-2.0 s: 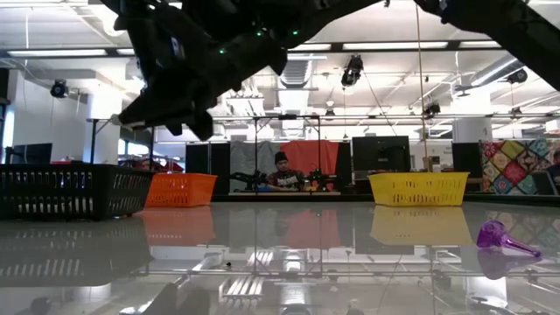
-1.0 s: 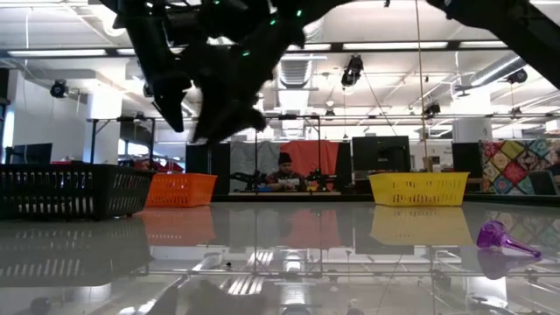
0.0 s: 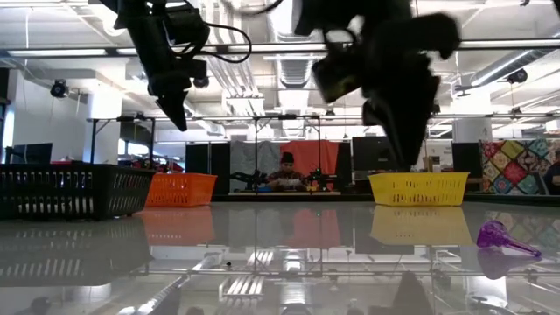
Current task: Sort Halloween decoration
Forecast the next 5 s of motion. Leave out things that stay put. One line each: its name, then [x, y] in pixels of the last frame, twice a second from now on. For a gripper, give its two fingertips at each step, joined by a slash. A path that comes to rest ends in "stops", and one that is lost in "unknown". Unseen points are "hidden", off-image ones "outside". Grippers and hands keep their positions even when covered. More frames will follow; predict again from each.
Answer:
translucent purple plastic toy: [504, 238] [504, 238] [504, 238] [504, 238] [504, 238] [497, 225] [491, 212] [477, 197] [455, 179] [432, 161] [418, 150]
robot's left gripper: [182, 129]/[184, 130] [182, 130]/[184, 130] [182, 130]/[185, 130] [183, 136]/[186, 136] [184, 136]/[187, 136] [184, 136]/[187, 136] [184, 136]/[187, 136] [184, 136]/[187, 136] [184, 136]/[187, 136] [186, 136]/[188, 136] [178, 145]/[179, 146]
robot's right gripper: [408, 164]/[404, 167] [477, 151]/[461, 164] [462, 171]/[443, 183] [503, 184]/[478, 198] [502, 222]/[479, 230] [497, 213]/[485, 219] [534, 243]/[533, 243] [456, 168]/[456, 168] [422, 129]/[422, 129] [417, 140]/[417, 140] [422, 152]/[422, 152]

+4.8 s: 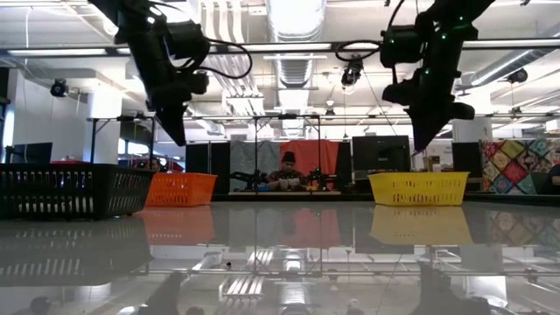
robot's left gripper: [181, 145]/[183, 145] [177, 134]/[179, 133] [193, 96]/[194, 93] [182, 77]/[184, 70] [168, 73]/[170, 65] [163, 70]/[165, 62] [161, 67]/[163, 59] stops
robot's right gripper: [420, 150]/[420, 150] [419, 152]/[422, 152] [426, 151]/[434, 152] [377, 124]/[381, 126] [357, 121]/[358, 125] [389, 139]/[389, 145] [414, 110]/[412, 117] [421, 129]/[421, 133] [424, 132]/[425, 135] [433, 126]/[436, 128] [430, 117]/[432, 120]

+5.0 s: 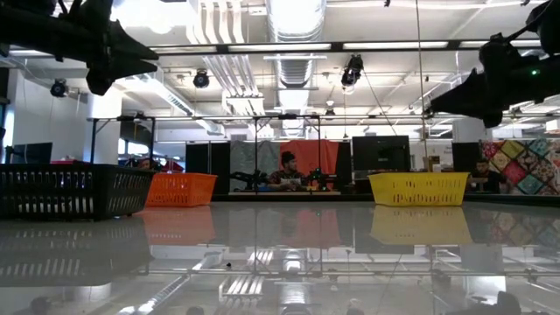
robot's left gripper: [158, 69]/[159, 60] [157, 70]/[159, 61] [157, 71]/[159, 61] [158, 72]/[159, 63] [158, 73]/[160, 63] [159, 78]/[161, 71] [159, 103]/[160, 96] [152, 105]/[153, 99] stops

